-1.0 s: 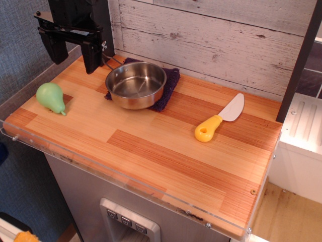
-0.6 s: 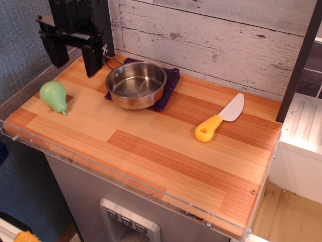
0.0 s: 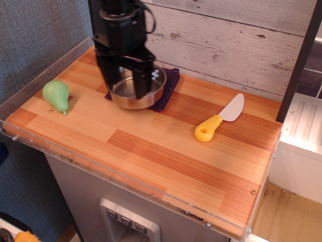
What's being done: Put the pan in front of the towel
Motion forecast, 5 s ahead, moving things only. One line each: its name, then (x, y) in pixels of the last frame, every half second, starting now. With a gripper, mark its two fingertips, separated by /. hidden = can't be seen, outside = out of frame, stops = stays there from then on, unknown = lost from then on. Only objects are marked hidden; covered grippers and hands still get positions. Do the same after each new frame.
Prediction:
small steel pan: (135, 85) (135, 85) (135, 85) (135, 84) (134, 82) (118, 82) (113, 132) (118, 141) (121, 141) (117, 137) (119, 140)
black robot gripper: (113, 87)/(142, 97) (137, 77)/(163, 88) (150, 87)/(176, 98) (152, 90)/(168, 96) (154, 93)/(159, 95) (143, 88)/(148, 89) (142, 141)/(147, 143) (149, 152)/(154, 155) (152, 149)/(159, 152) (145, 139)/(155, 142) (136, 127)/(164, 134)

